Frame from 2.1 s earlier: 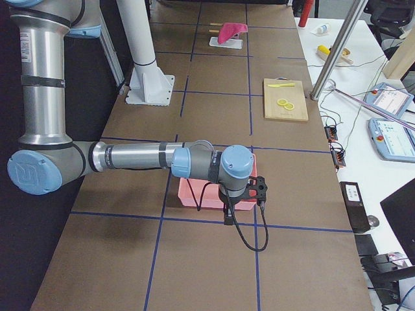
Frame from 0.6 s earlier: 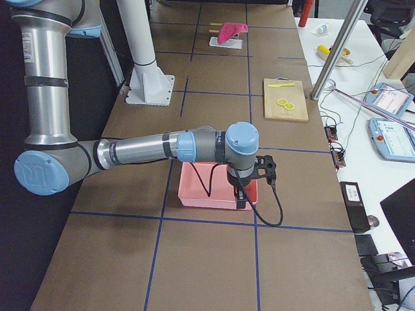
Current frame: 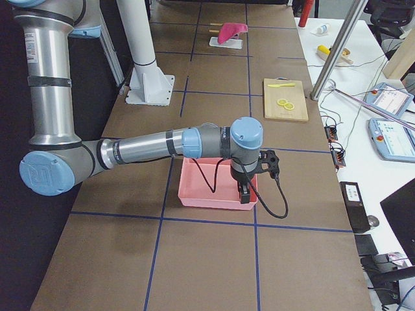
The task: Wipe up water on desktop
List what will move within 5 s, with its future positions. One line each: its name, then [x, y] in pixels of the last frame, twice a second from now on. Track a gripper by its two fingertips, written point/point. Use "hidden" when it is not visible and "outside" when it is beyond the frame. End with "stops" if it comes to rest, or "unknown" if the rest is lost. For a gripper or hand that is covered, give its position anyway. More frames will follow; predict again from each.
robot's left gripper: outside/[239, 1] [240, 8]/[239, 12] [236, 18]/[235, 20] [234, 22]/[233, 25] [234, 24]/[233, 26] [234, 25]/[233, 26] [234, 25]/[233, 26] [234, 25]/[233, 26] [233, 26]/[233, 26] [233, 26]/[233, 26] [234, 21]/[234, 21]

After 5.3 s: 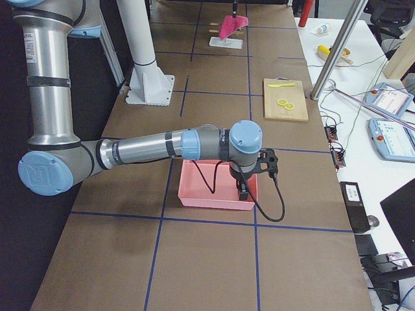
pink cloth: [231, 25] [238, 14] [240, 18] [242, 25] [244, 38] [242, 49] [239, 59] [236, 63] [235, 63] [233, 63] [231, 64]
robot's left gripper: [235, 17]/[235, 17] [240, 6]/[240, 6] [244, 4]/[244, 4] [244, 19]/[244, 19] [244, 36]/[244, 36] [242, 45]/[243, 45] [238, 53]/[238, 53] [238, 55]/[238, 55] [236, 54]/[237, 54] [232, 56]/[233, 56] [231, 56]/[231, 56]
robot's right gripper: [238, 172]/[241, 195] [239, 169]/[243, 192] [241, 157]/[246, 179] [246, 121]/[251, 140] [245, 82]/[253, 98] [234, 61]/[244, 73] [223, 57]/[232, 66] [219, 57]/[229, 66] stops

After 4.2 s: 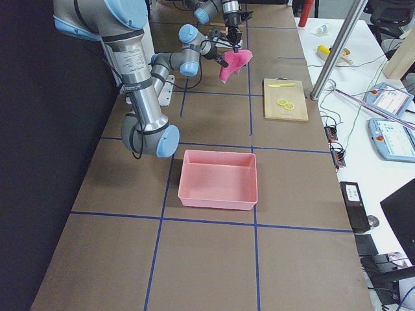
pink cloth: [235, 63] [232, 64] [230, 65] [229, 64] [228, 66] [226, 69] [225, 70] [216, 81] [212, 93] [209, 106] [212, 117]
robot's left gripper: [235, 55]/[235, 55] [231, 56]/[232, 56] [231, 56]/[231, 56] [231, 56]/[231, 56] [230, 56]/[232, 56] [228, 54]/[234, 53] [229, 51]/[235, 50] [231, 42]/[235, 43] [233, 30]/[235, 34] [230, 18]/[232, 24] [232, 13]/[234, 18]
robot's right gripper: [218, 57]/[228, 66] [218, 57]/[227, 66] [221, 60]/[225, 64] [222, 61]/[223, 62] [222, 61]/[222, 61] [222, 60]/[222, 60] [218, 62]/[219, 62] [209, 75]/[209, 75] [206, 85]/[206, 85] [206, 105]/[206, 105] [216, 119]/[216, 120]

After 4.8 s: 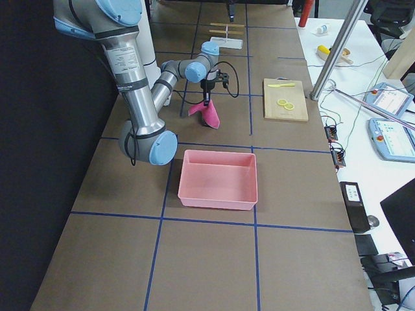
pink cloth: [207, 113] [219, 121] [231, 128] [232, 128] [224, 123] [220, 120] [216, 118] [217, 118] [232, 124] [241, 120] [242, 126]
robot's left gripper: [230, 16]/[233, 21] [234, 7]/[235, 13] outside/[235, 6] outside/[234, 4] outside/[238, 2] outside/[239, 2] outside/[240, 2] outside/[240, 2] outside/[240, 3] outside/[240, 3] outside
robot's right gripper: [210, 113]/[210, 113] [226, 126]/[226, 126] [239, 131]/[239, 131] [232, 125]/[232, 125] [207, 109]/[207, 109] [187, 97]/[187, 97] [193, 102]/[193, 102] [211, 111]/[211, 111] [227, 116]/[227, 116] [241, 109]/[241, 110] [242, 110]/[242, 111]

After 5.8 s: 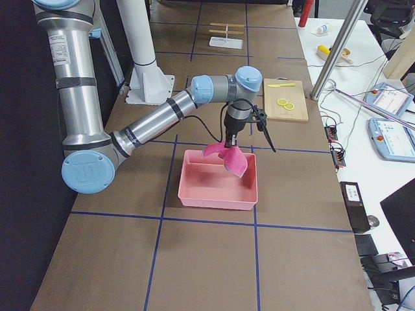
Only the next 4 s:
pink cloth: [230, 157] [226, 165] [223, 173] [219, 181] stops
robot's right gripper: [227, 146]/[227, 146] [224, 148]/[225, 156] [225, 146]/[226, 165] [232, 172]/[234, 194] [231, 189]/[232, 212] [226, 198]/[226, 222] [226, 201]/[225, 225] stops

